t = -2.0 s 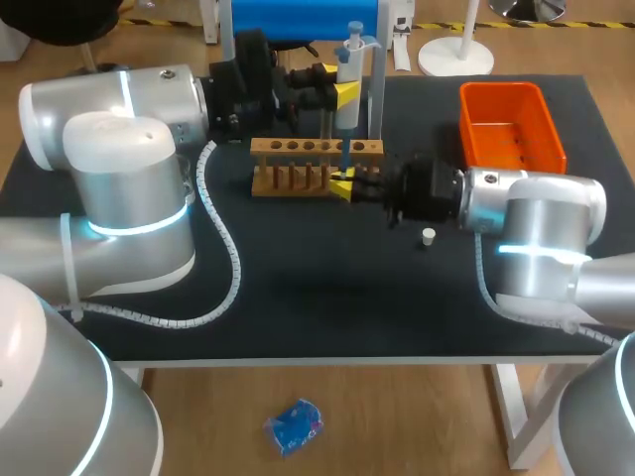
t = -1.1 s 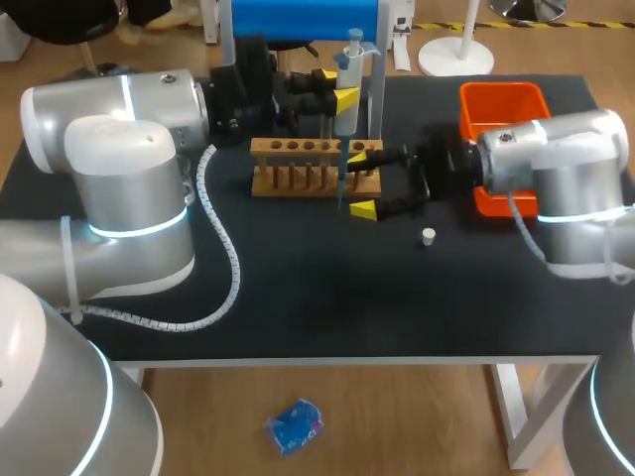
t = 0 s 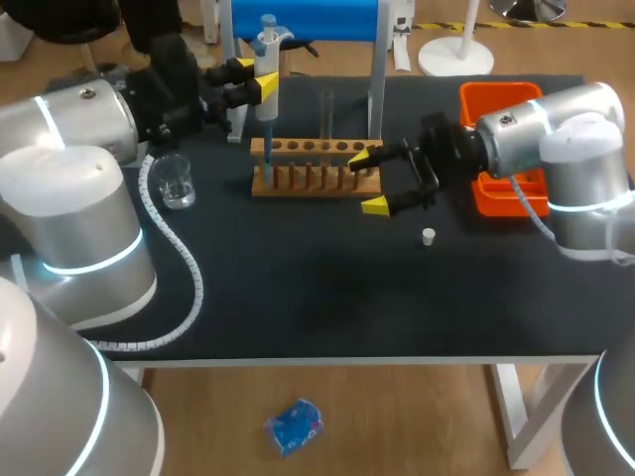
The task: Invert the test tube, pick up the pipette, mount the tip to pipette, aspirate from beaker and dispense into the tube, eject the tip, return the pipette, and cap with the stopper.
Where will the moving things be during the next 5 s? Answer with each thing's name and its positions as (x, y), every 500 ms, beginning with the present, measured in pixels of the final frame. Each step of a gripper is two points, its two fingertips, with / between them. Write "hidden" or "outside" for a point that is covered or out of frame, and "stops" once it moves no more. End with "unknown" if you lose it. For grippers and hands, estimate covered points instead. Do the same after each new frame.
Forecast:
white and blue pipette: (267, 86) (264, 85) (216, 68) (166, 62) (140, 58) (137, 57) (137, 56) (137, 59) (141, 72) (145, 83) (148, 93)
translucent blue pipette tip: (268, 176) (266, 175) (226, 159) (185, 152) (165, 147) (162, 144) (162, 143) (162, 146) (166, 158) (170, 167) (173, 175)
robot's left gripper: (267, 65)/(276, 74) (263, 65)/(272, 74) (214, 49)/(224, 58) (153, 40)/(163, 48) (133, 39)/(144, 47) (130, 38)/(140, 46) (131, 37)/(141, 44) (131, 40)/(141, 47) (137, 56)/(146, 63) (140, 70)/(148, 77) (141, 80)/(150, 86)
robot's right gripper: (358, 207)/(345, 170) (358, 207)/(345, 171) (303, 202)/(303, 164) (252, 207)/(258, 169) (224, 216)/(233, 180) (205, 215)/(217, 180) (200, 214)/(214, 178) stops

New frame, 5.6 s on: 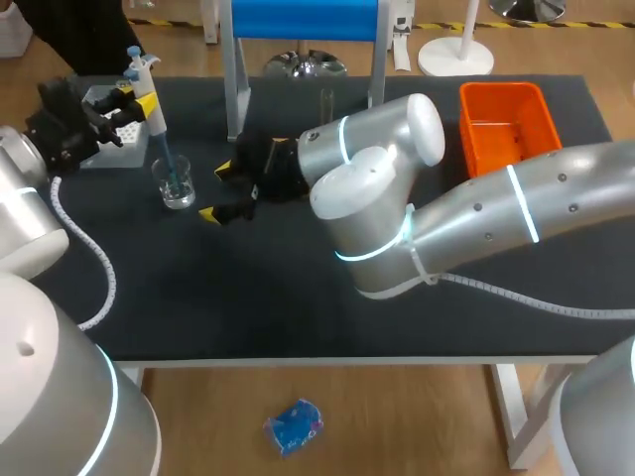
robot's right gripper: (200, 214)/(214, 178) (200, 214)/(214, 178) (196, 215)/(208, 179) (195, 201)/(204, 160) (208, 158)/(213, 117) (241, 108)/(239, 70) (222, 80)/(214, 46) (213, 73)/(201, 42) (196, 68)/(190, 48) (158, 48)/(158, 48) (136, 43)/(135, 43)

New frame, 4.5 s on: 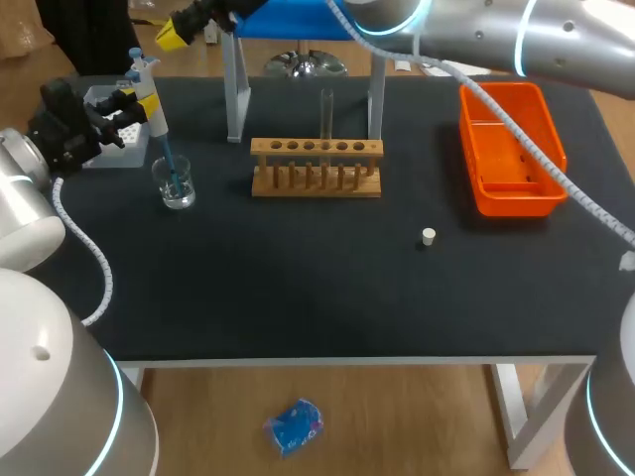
robot's right gripper: (158, 48)/(158, 48) (136, 43)/(135, 43) (128, 44)/(128, 44) (125, 45)/(124, 45) (125, 47)/(125, 47) (125, 49)/(125, 49) (126, 52)/(126, 51) (128, 56)/(128, 56) (130, 59)/(130, 59) (132, 63)/(132, 63) (134, 66)/(134, 66)

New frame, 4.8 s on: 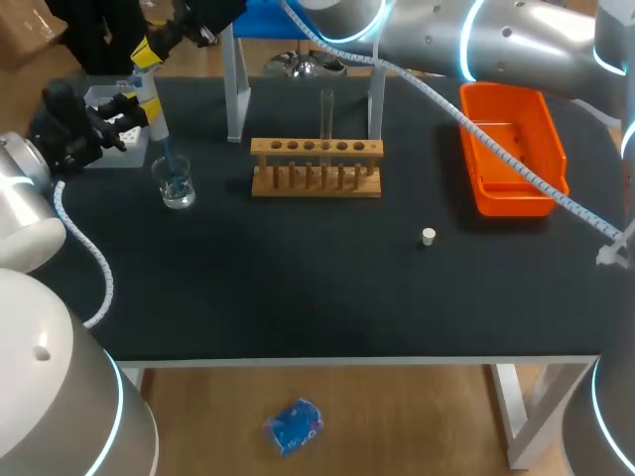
robot's right gripper: (133, 65)/(133, 65) (132, 63)/(132, 63) (128, 51)/(128, 50) (133, 39)/(131, 35) (184, 83)/(172, 52) (217, 137)/(209, 101) (240, 169)/(238, 130) (242, 173)/(243, 132) (253, 183)/(258, 142) (262, 196)/(269, 155) (275, 183)/(278, 141)

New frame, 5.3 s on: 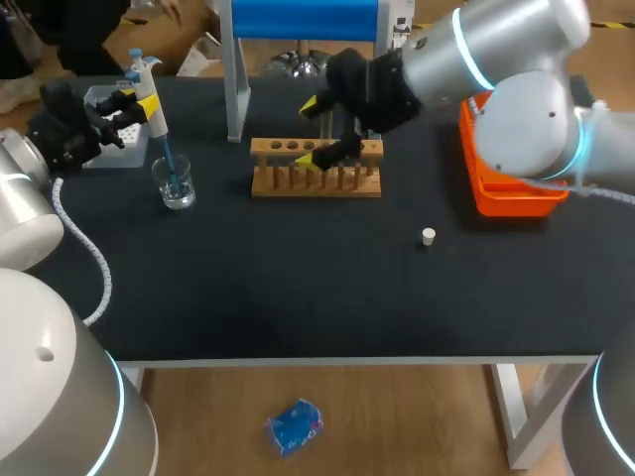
white and blue pipette: (153, 107) (153, 107) (153, 107) (153, 107) (153, 107) (153, 107) (153, 107) (153, 107) (153, 107) (152, 100) (150, 94)
robot's right gripper: (297, 163)/(300, 119) (351, 149)/(354, 107) (378, 143)/(378, 103) (386, 131)/(384, 94) (378, 126)/(376, 91) (373, 120)/(370, 87) (366, 117)/(362, 83) (360, 116)/(356, 83) stops

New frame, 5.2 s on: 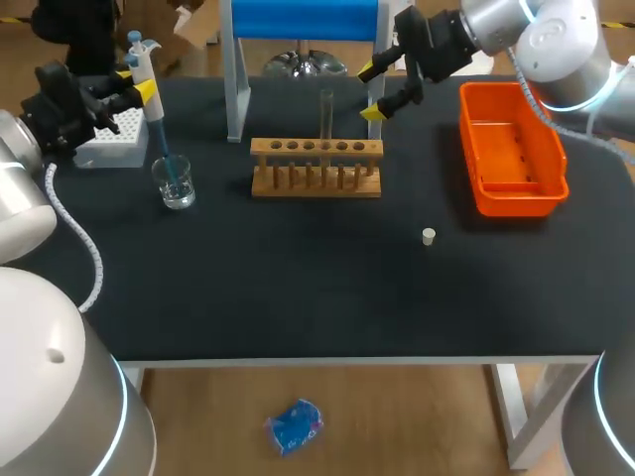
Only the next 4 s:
white and blue pipette: (150, 91) (150, 91) (148, 72) (158, 24) hidden hidden (306, 10) (321, 15) (324, 17)
translucent blue pipette tip: (173, 174) (173, 174) (170, 160) (173, 107) (211, 66) (263, 55) (304, 59) (319, 63) (322, 64)
robot's left gripper: (144, 74)/(153, 81) (145, 74)/(153, 80) (143, 55)/(151, 62) outside outside outside outside outside outside

